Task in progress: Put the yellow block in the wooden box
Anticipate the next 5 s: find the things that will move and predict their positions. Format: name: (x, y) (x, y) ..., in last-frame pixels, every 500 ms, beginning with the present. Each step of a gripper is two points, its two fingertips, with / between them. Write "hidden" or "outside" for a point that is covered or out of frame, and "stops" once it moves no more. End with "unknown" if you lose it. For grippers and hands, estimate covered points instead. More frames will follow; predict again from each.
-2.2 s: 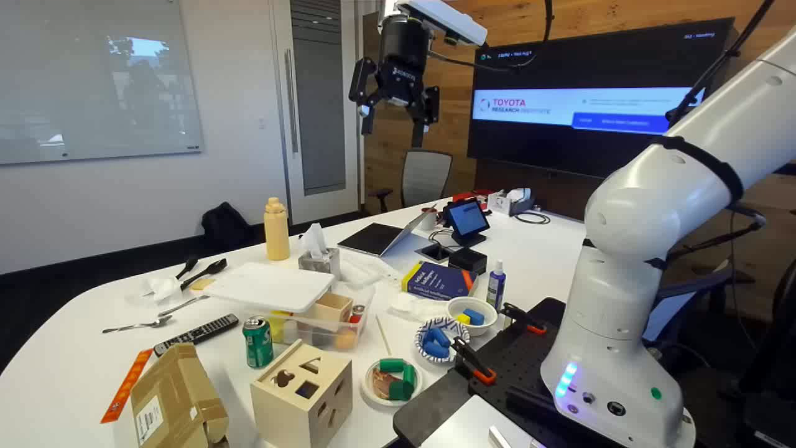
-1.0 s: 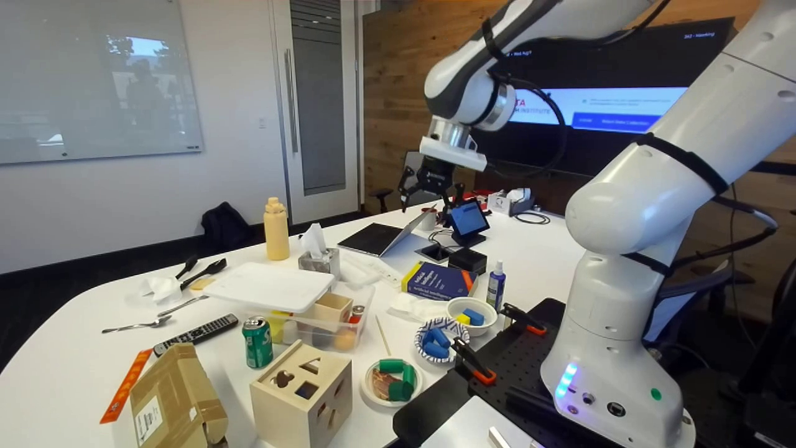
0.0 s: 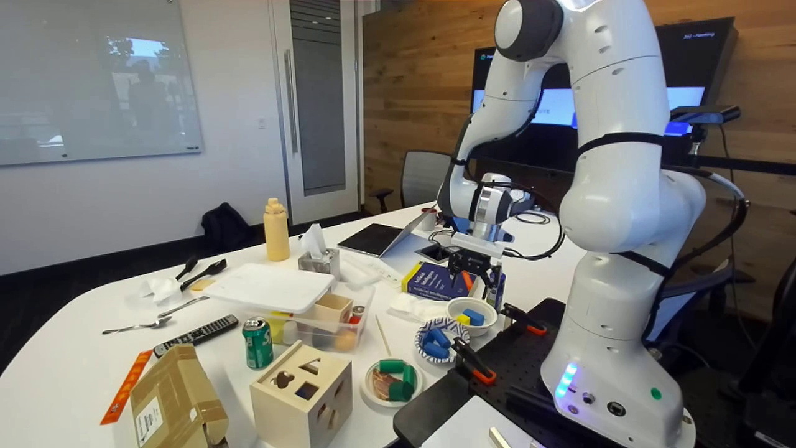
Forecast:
yellow block: (463, 319) (463, 319) (463, 319) (463, 319) (460, 314) (453, 309) (423, 308) (391, 311) (358, 328) (338, 339) (328, 352)
gripper: (484, 297)/(456, 287) (479, 313)/(453, 303) (482, 317)/(456, 307) (480, 325)/(457, 317) (472, 324)/(463, 320) (460, 311)/(450, 308) (446, 304)/(434, 303) (395, 310)/(382, 313) (364, 326)/(352, 334) (345, 331)/(334, 341) (335, 348)/(324, 357)

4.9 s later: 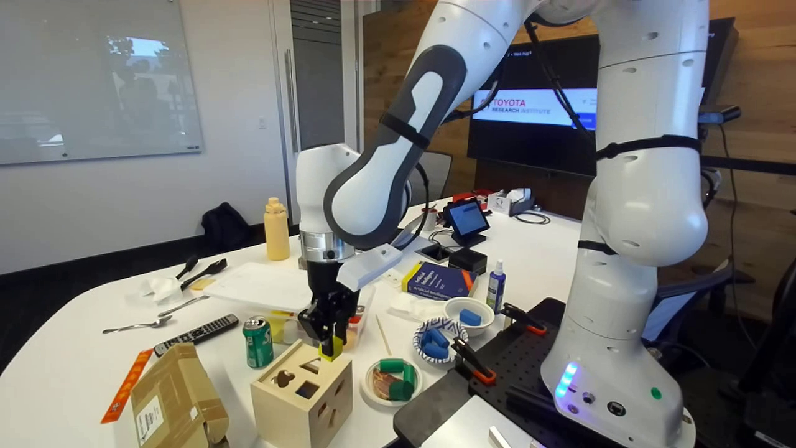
yellow block: (331, 348) (320, 362) (312, 375) (308, 381) (307, 385) hidden hidden hidden hidden hidden hidden
gripper: (338, 343)/(327, 352) (328, 357)/(317, 367) (318, 369)/(307, 380) (314, 375)/(302, 386) (314, 380)/(303, 392) (322, 367)/(295, 393) (328, 354)/(294, 380) (330, 349)/(295, 374) stops

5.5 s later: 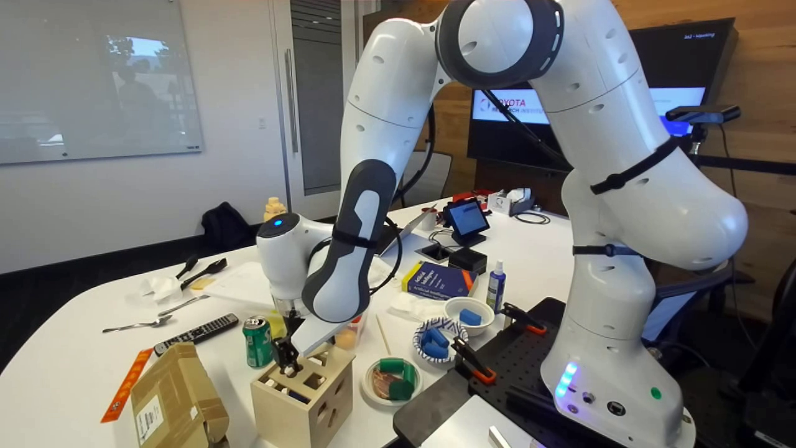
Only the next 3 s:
gripper: (329, 342)/(296, 367) (331, 339)/(298, 364) (335, 335)/(303, 359) (337, 333)/(305, 357) (336, 332)/(304, 356) (334, 331)/(301, 354) (333, 310)/(296, 326)

